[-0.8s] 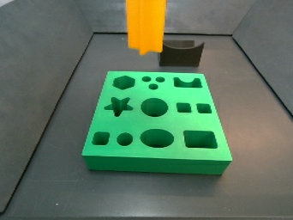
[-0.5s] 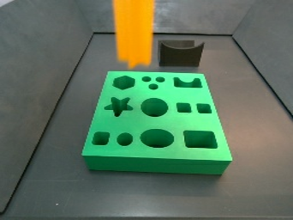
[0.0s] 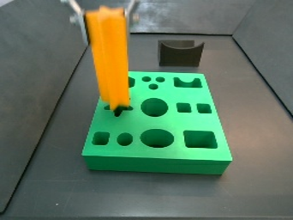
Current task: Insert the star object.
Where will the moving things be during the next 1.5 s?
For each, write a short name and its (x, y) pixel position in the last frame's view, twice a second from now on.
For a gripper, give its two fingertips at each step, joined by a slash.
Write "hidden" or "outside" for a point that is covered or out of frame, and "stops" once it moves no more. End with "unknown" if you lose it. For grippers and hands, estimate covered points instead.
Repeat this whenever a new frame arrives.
orange star peg: (109, 55) (110, 60) (111, 66) (111, 70)
robot gripper: (87, 44)/(128, 39) (89, 51)/(128, 46) (90, 59)/(128, 53) (91, 65)/(129, 59)

